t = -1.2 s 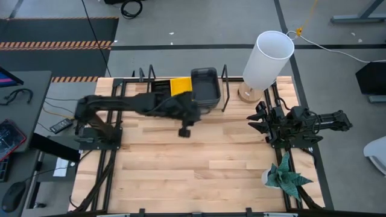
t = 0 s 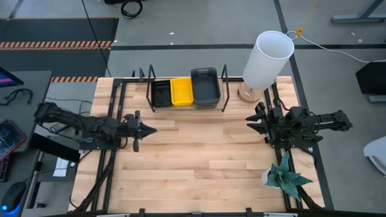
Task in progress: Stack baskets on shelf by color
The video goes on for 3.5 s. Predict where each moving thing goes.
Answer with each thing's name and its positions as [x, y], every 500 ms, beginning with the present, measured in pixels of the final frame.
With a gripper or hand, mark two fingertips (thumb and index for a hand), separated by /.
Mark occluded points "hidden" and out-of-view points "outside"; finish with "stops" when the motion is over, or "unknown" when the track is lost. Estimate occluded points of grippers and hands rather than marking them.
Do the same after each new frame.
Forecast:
human hand: outside outside outside outside outside [1, 201]/[8, 191] [2, 198]/[12, 186] [2, 194]/[15, 182]
robot's right gripper: [247, 124]/[245, 119] [242, 132]/[241, 127] stops

